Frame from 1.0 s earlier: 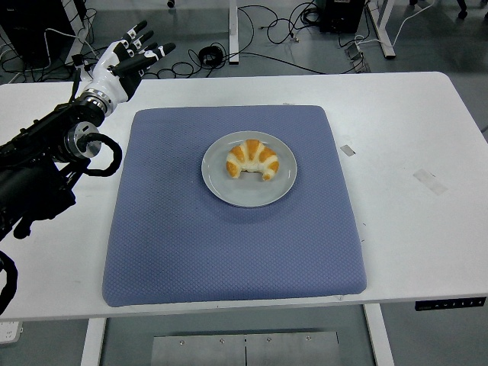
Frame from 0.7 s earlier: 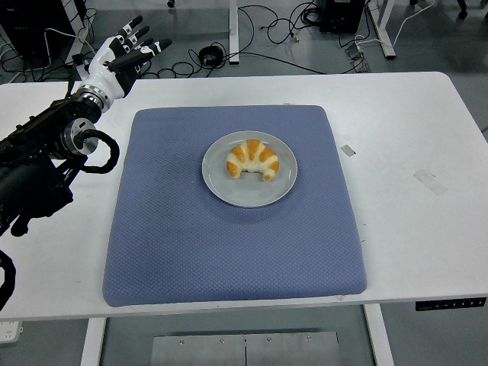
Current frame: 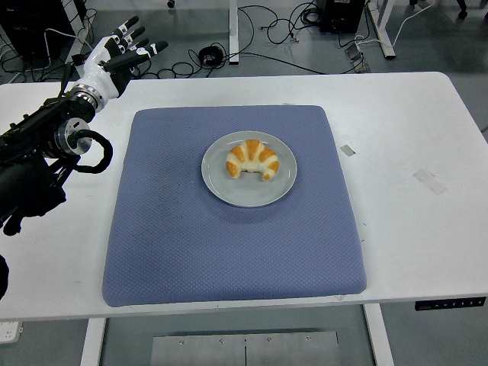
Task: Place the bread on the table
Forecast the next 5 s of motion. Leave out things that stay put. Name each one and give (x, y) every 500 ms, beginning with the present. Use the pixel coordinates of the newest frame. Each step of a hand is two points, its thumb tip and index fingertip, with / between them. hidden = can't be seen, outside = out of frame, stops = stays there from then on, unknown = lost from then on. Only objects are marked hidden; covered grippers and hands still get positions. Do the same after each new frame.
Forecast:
golden croissant: (252, 159) (252, 159) (252, 159) (252, 159) (252, 159) (252, 159) (252, 159) (252, 159) (249, 164) (237, 127) (188, 119)
black and white robot hand: (166, 43)/(137, 18) (197, 60)/(172, 24) (216, 66)/(201, 18) (222, 112)/(222, 51) (235, 142)/(249, 85) (234, 164)/(257, 111) (243, 178)/(265, 127) (247, 175)/(266, 138) (246, 166)/(259, 147) (234, 128)/(247, 110) (185, 121)/(195, 103)

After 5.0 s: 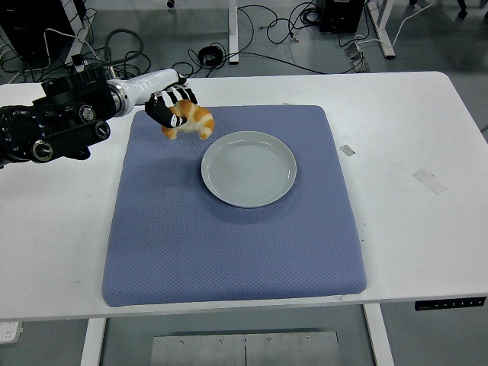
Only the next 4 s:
golden croissant: (188, 119) (175, 129) (169, 135) (161, 132) (162, 130) stops
black and white robot hand: (185, 120)/(196, 103) (173, 130)/(182, 113) (167, 135)/(176, 118) (159, 133)/(167, 114) (163, 127)/(163, 79) (178, 91)/(159, 42) (190, 74)/(163, 40) (178, 46)/(149, 21) (174, 34)/(144, 7)

